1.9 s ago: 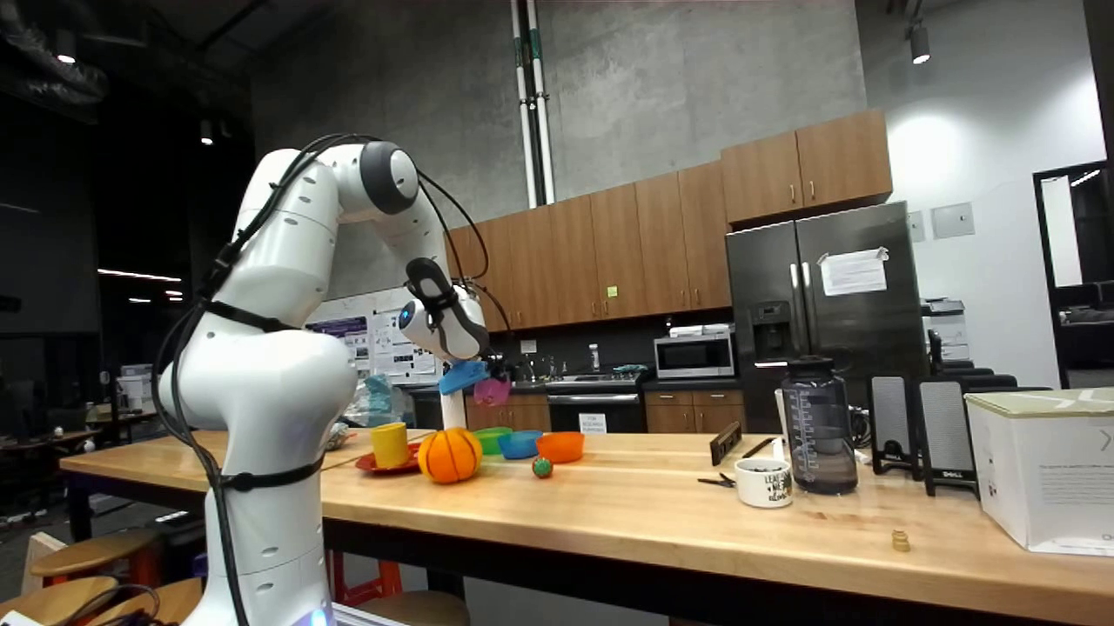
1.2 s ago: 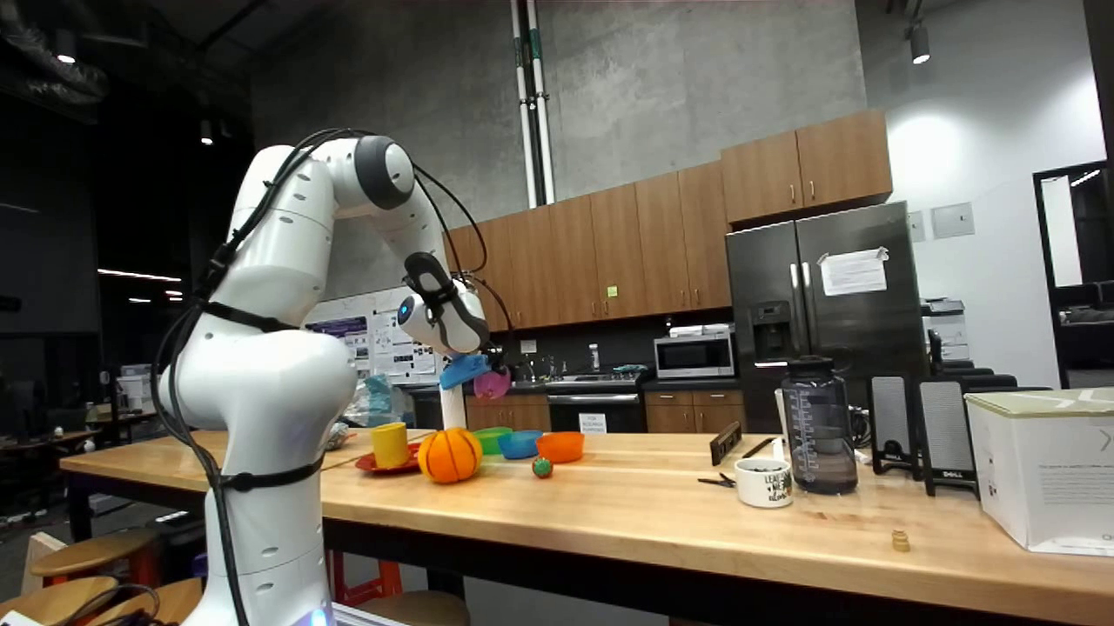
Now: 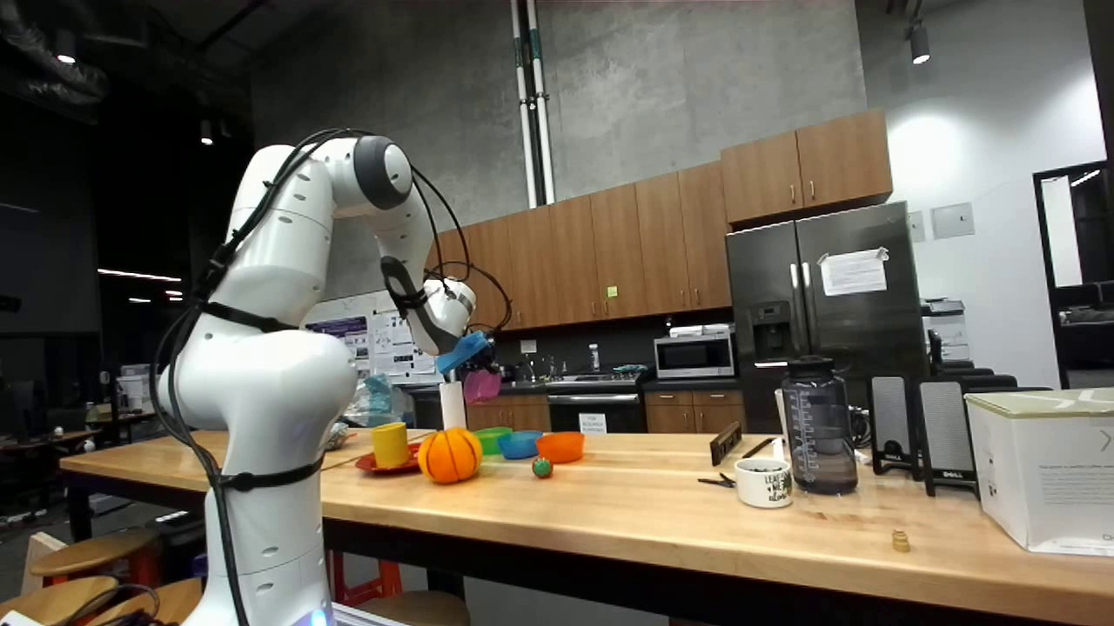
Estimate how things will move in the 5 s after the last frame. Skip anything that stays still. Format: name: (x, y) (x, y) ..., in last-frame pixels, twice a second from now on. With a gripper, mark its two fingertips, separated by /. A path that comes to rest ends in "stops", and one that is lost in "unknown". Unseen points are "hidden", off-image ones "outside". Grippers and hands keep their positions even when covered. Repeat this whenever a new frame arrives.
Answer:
pink plastic bowl: (482, 386) (488, 385) (491, 388) (491, 394) (492, 390) (496, 383) (498, 380) (499, 376) (500, 371) (500, 366) (501, 362)
gripper: (496, 371)/(495, 372) (500, 368)/(499, 369) (500, 368)/(500, 369) (500, 374)/(499, 375) (500, 369)/(499, 370) (500, 362)/(500, 363) (502, 359)/(501, 360) (502, 356)/(502, 357) (502, 351)/(502, 352) stops

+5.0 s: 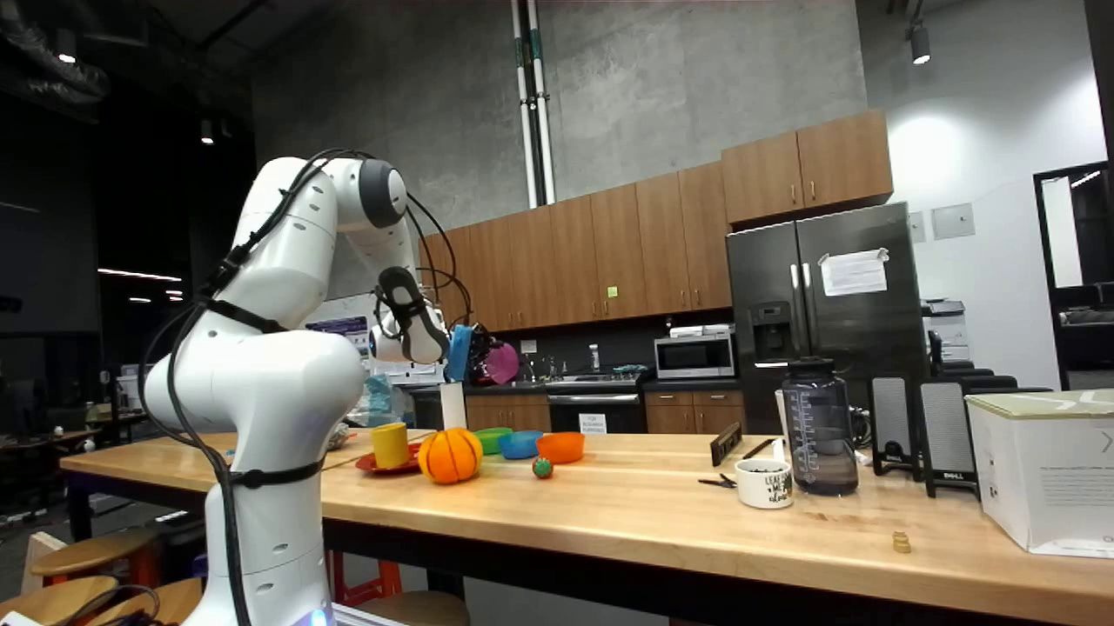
pink plastic bowl: (501, 362) (501, 358) (500, 362) (511, 354) (536, 357) (560, 359) (579, 361) (603, 366) (612, 386) (622, 405) (626, 422)
gripper: (502, 343)/(502, 344) (502, 337)/(501, 338) (501, 342)/(501, 343) (514, 332)/(513, 333) (542, 337)/(542, 338) (570, 339)/(569, 340) (590, 344)/(589, 344) (618, 350)/(617, 351) (641, 371)/(640, 372) (646, 392)/(645, 393) (644, 410)/(643, 410)

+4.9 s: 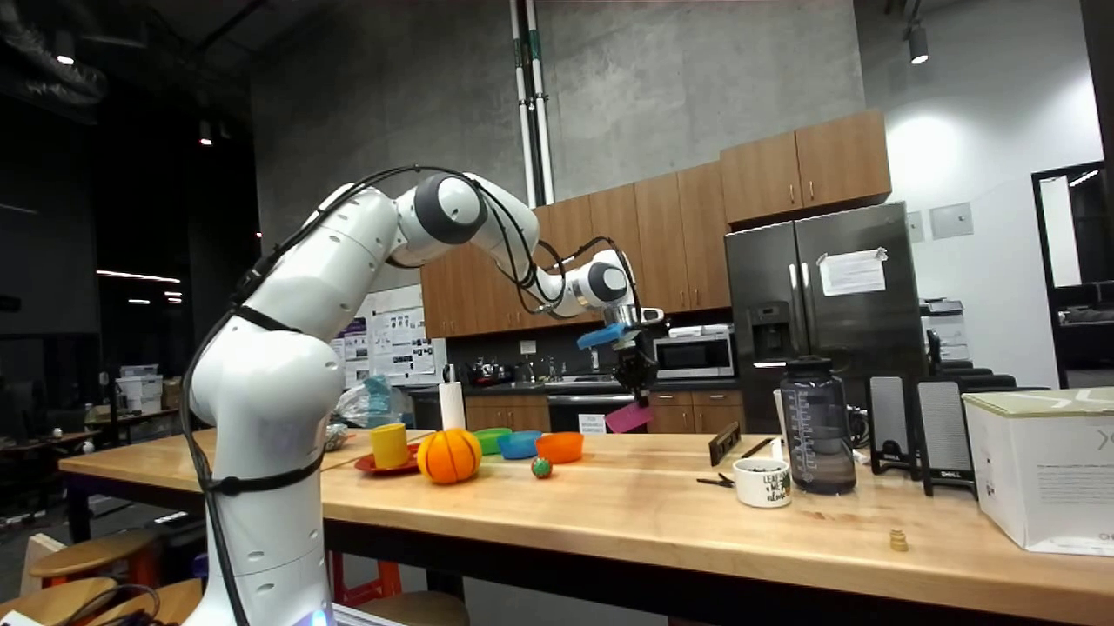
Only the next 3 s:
pink plastic bowl: (628, 419) (621, 430) (615, 439) (614, 446) stops
gripper: (645, 406)/(644, 406) (640, 422)/(639, 422) (630, 435)/(629, 435) (636, 441)/(621, 438) (640, 416)/(611, 411) (626, 398)/(594, 395) (616, 383)/(582, 381)

